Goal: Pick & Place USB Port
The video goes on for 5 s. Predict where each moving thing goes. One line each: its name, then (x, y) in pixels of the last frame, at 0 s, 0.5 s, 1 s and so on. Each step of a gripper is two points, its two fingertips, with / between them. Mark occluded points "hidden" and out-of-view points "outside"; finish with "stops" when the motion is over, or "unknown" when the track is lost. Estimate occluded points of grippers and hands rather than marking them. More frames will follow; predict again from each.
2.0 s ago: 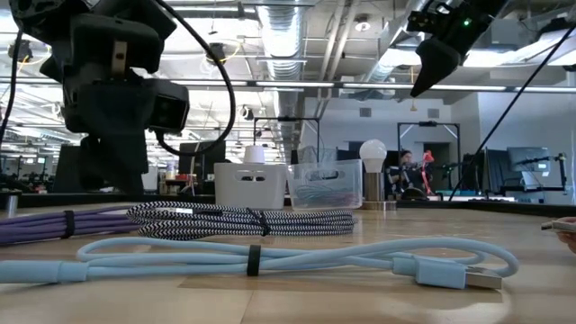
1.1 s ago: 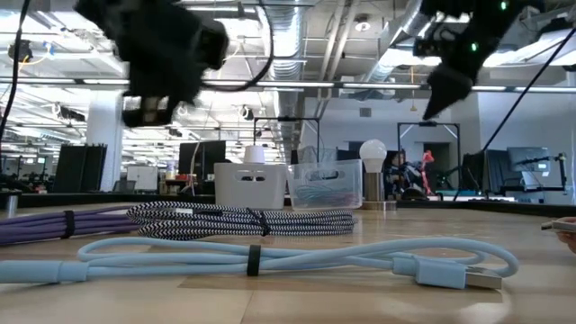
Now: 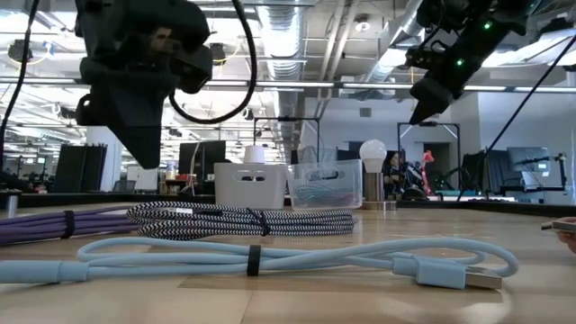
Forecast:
purple USB cable: (67, 225) (67, 225) (67, 225) (67, 225) (68, 226) (104, 200) (204, 144) (246, 131) (251, 163) hidden hidden
robot's left gripper: (153, 167)/(153, 167) (139, 156)/(140, 155) (131, 181)/(134, 178) (128, 207)/(135, 201) (118, 230)/(123, 228) (178, 186)/(178, 186) (244, 115)/(244, 115) (252, 105)/(252, 105) (262, 145)/(262, 145) (256, 157)/(259, 156) (266, 145)/(270, 142)

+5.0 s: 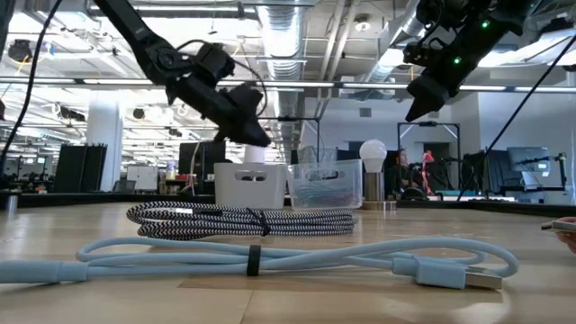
robot's left gripper: (266, 145)/(270, 142) (267, 113)/(267, 110) (262, 104)/(265, 97) (263, 147)/(267, 141) (259, 162)/(263, 151) (241, 163)/(245, 149) (256, 181)/(263, 162) (306, 116)/(311, 105) (275, 129)/(280, 119) (297, 160)/(303, 151) (288, 183)/(294, 178)
robot's right gripper: (407, 121)/(410, 118) (407, 121)/(410, 119) (407, 121)/(410, 118) (406, 121)/(409, 118) (407, 121)/(410, 118) (407, 121)/(410, 118) (406, 121)/(409, 118) (406, 121)/(409, 118) (403, 118)/(406, 115) stops

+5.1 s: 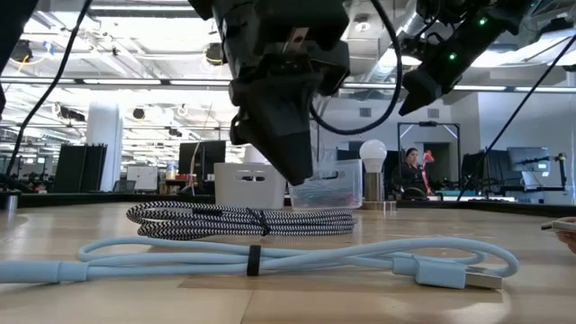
black-and-white braided cable: (240, 221) (246, 220) (281, 220) (311, 162) (319, 123) (313, 124) (316, 154) (317, 171) (319, 188) (321, 193) (321, 193)
robot's left gripper: (295, 180)/(301, 175) (296, 224)/(302, 221) (316, 251)/(322, 247) (348, 180)/(348, 180) (337, 66)/(337, 66) (319, 96)/(319, 96) (328, 137)/(328, 137) (326, 147)/(326, 147) (322, 150)/(327, 146) (318, 91)/(320, 88) (275, 38)/(275, 35)

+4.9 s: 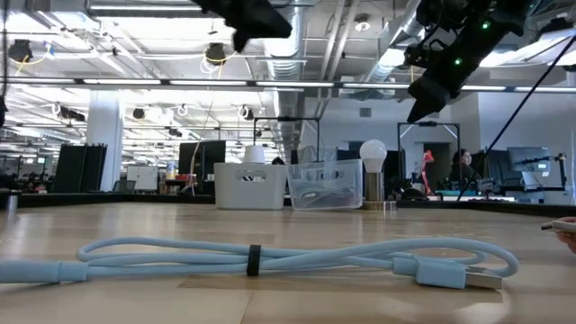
robot's left gripper: (292, 35)/(292, 32) (205, 48)/(204, 45) (173, 81)/(172, 78) (174, 81)/(173, 79) (174, 81)/(173, 78) (174, 81)/(173, 78) (174, 84)/(172, 82) (182, 64)/(181, 61) (188, 44)/(187, 42) stops
robot's right gripper: (409, 122)/(412, 120) (418, 121)/(419, 119) (517, 97)/(513, 105) (573, 116)/(567, 122) (572, 108)/(572, 108) (549, 134)/(548, 134) (536, 142)/(539, 143) (554, 135)/(560, 137) outside outside outside

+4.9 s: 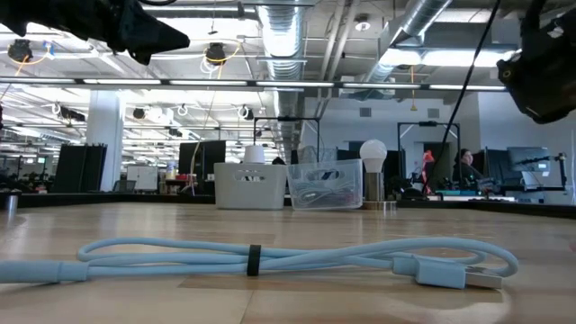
reddish-pink braided cable: (568, 233) (570, 248) (504, 188) (438, 127) (373, 67) (304, 79) (271, 100) (262, 126) (253, 152) hidden hidden
robot's right gripper: outside outside outside (512, 128)/(512, 128) (364, 64)/(364, 64) (284, 70)/(284, 70) (263, 90)/(263, 90) (253, 138)/(253, 138) (250, 146)/(251, 146) (250, 138)/(255, 140) (299, 57)/(300, 62)

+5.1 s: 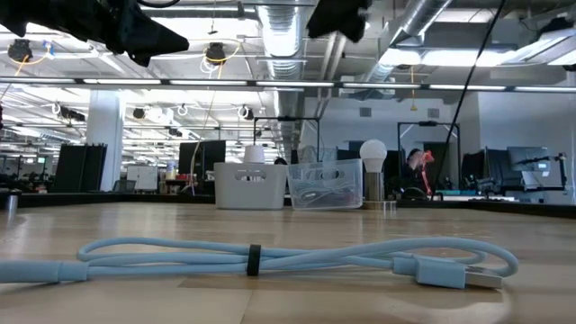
light blue USB cable: (260, 261) (260, 261) (260, 261) (260, 261) (260, 261) (260, 261) (262, 261) (270, 261) (267, 226) (262, 182) (257, 138)
robot's right gripper: (307, 35)/(308, 41) (331, 10)/(330, 19) (379, 61)/(372, 80) (391, 94)/(378, 129) (391, 142)/(380, 165) (399, 210)/(386, 218) (416, 248)/(403, 248) (410, 247)/(409, 247) (321, 128)/(321, 128) (295, 118)/(295, 118) (268, 113)/(268, 113)

